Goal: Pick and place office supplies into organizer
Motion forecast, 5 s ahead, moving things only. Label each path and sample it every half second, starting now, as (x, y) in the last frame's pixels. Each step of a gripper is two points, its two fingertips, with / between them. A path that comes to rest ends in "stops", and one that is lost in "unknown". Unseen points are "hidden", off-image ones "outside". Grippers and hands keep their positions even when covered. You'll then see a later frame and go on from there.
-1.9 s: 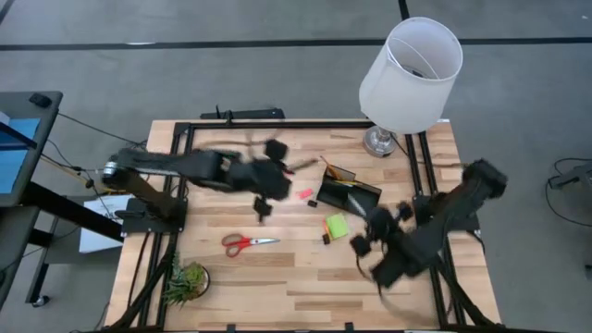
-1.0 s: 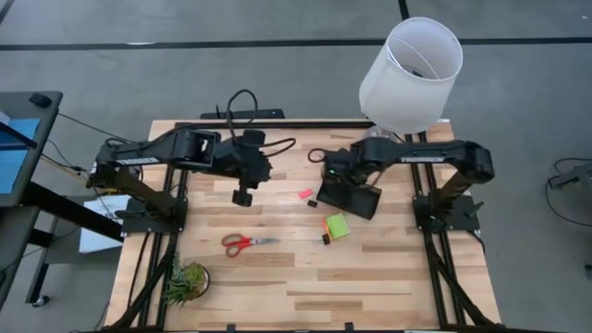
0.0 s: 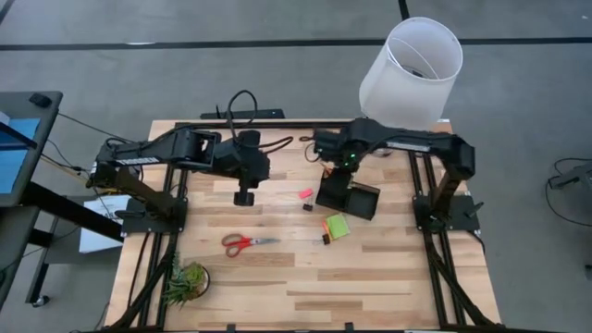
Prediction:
red-handled scissors: (246, 243) (246, 243) (246, 243) (246, 243) (246, 243) (250, 239) (271, 221) (295, 188) (301, 168) (304, 157) (305, 154)
robot's left gripper: (270, 169)/(269, 177) (249, 205)/(250, 212) (236, 233)/(237, 239) (235, 233)/(236, 239) (236, 229)/(236, 235) (235, 232)/(236, 237) (252, 228)/(252, 228) (286, 173)/(286, 173) (302, 157)/(302, 158) (311, 149)/(311, 150) (311, 147)/(311, 147)
robot's right gripper: (340, 179)/(343, 174) (348, 180)/(351, 173) (352, 223)/(355, 216) (349, 248)/(352, 242) (346, 251)/(349, 245) (342, 266)/(345, 260) (354, 292)/(356, 285) (346, 294)/(348, 287) (342, 300)/(343, 293) stops

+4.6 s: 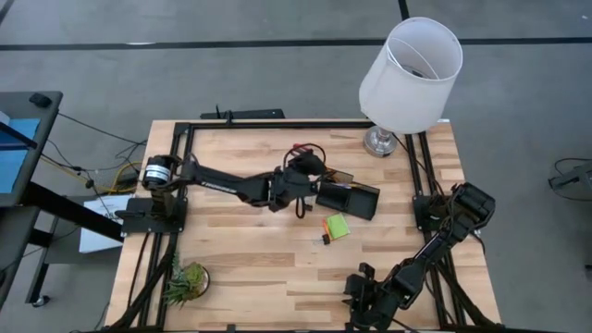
red-handled scissors: (305, 155) (307, 155) (317, 161) (327, 167) stops
robot's left gripper: (312, 150)/(312, 150) (312, 148)/(311, 148) (325, 153)/(323, 153) (334, 163)/(329, 163) (330, 140)/(327, 143) (265, 61)/(270, 67) (290, 166)/(290, 171) (303, 214)/(303, 217) (305, 223)/(306, 226) (305, 228)/(305, 231) (305, 228)/(305, 231)
robot's right gripper: (342, 301)/(344, 294) (342, 303)/(344, 296) (343, 306)/(344, 298) (344, 308)/(345, 301) (340, 302)/(341, 295) (338, 298)/(340, 291) (336, 295)/(338, 288) (336, 276)/(338, 269) (333, 242)/(337, 237) (332, 232)/(336, 228) (332, 231)/(336, 227)

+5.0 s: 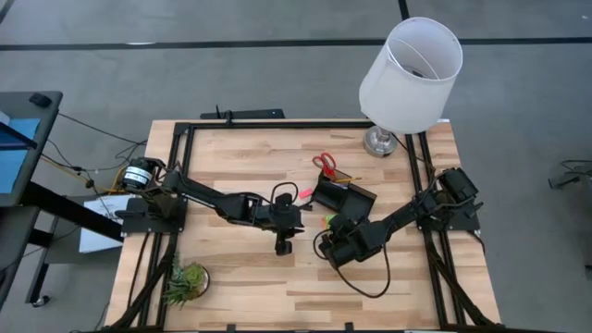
green sticky note pad: (335, 226) hidden hidden hidden hidden (341, 233) (353, 223) (357, 206) (359, 200) (357, 203) (354, 204)
robot's left gripper: (305, 228)/(305, 231) (304, 228)/(304, 232) (303, 234)/(303, 237) (303, 234)/(303, 237) (301, 234)/(301, 237) (301, 233)/(301, 236) (301, 233)/(301, 236) (300, 236)/(300, 239) stops
robot's right gripper: (332, 231)/(336, 227) (324, 225)/(329, 222) (320, 224)/(325, 221) (321, 226)/(327, 223) (323, 227)/(328, 224) (328, 233)/(328, 233) (345, 234)/(345, 234) (354, 217)/(354, 217) (354, 210)/(354, 210) (352, 212)/(352, 212) (347, 211)/(350, 207)

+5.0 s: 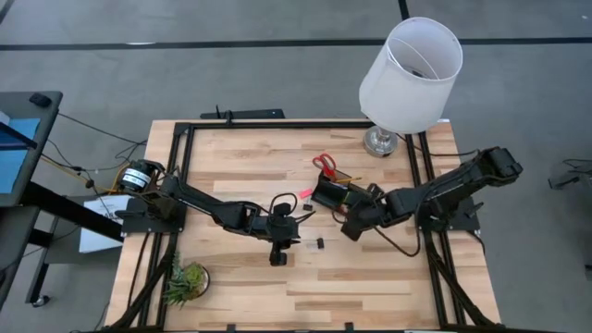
black binder clip: (320, 243) (320, 243) (320, 243) (320, 243) (320, 243) (320, 243) (321, 243) (321, 243) (322, 243) (331, 230) hidden
robot's left gripper: (301, 239)/(301, 242) (301, 239)/(301, 242) (318, 258)/(318, 262) (321, 238)/(322, 249) (321, 232)/(322, 247) (321, 232)/(322, 247) (321, 233)/(322, 248) (323, 234)/(325, 248) (324, 236)/(327, 250) (334, 231)/(335, 239) (341, 193)/(344, 201)
robot's right gripper: (347, 211)/(350, 207) (325, 256)/(326, 251) (330, 283)/(331, 279) (329, 278)/(330, 273) (328, 275)/(328, 271) (329, 277)/(331, 273) stops

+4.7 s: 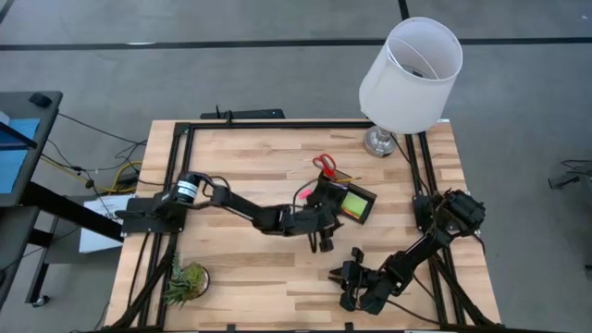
black binder clip: (337, 222) hidden hidden hidden hidden (329, 195) (329, 195) hidden hidden hidden hidden
robot's left gripper: (343, 216)/(345, 225) (334, 184)/(338, 193) (332, 182)/(337, 192) (315, 204)/(316, 215) (274, 192)/(280, 200) (277, 214)/(282, 223) (294, 210)/(298, 220) (284, 209)/(289, 219) (279, 213)/(284, 223) stops
robot's right gripper: (330, 278)/(331, 273) (330, 280)/(331, 275) (330, 279)/(331, 275) (330, 279)/(331, 274) (331, 282)/(332, 277) (327, 276)/(328, 271) (319, 260)/(321, 256) (312, 235)/(315, 228) (307, 217)/(311, 205) (304, 211)/(308, 199) (306, 209)/(308, 201)

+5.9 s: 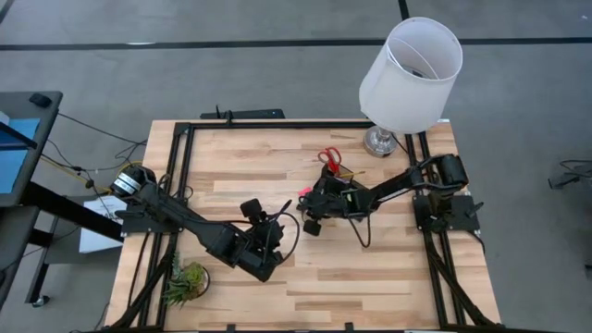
robot's left gripper: (279, 215)/(284, 225) (279, 215)/(283, 226) (278, 221)/(282, 232) (275, 221)/(279, 232) (272, 226)/(275, 237) (270, 234)/(273, 244) (268, 238)/(271, 249) (268, 238)/(271, 249) stops
robot's right gripper: (300, 206)/(301, 203) (306, 209)/(307, 207) (307, 212)/(305, 202) (304, 216)/(296, 204) (303, 213)/(293, 203) (305, 216)/(295, 206) (304, 217)/(298, 211) (310, 211)/(306, 204) (321, 197)/(319, 188) (323, 187)/(321, 176) (326, 196)/(323, 185)

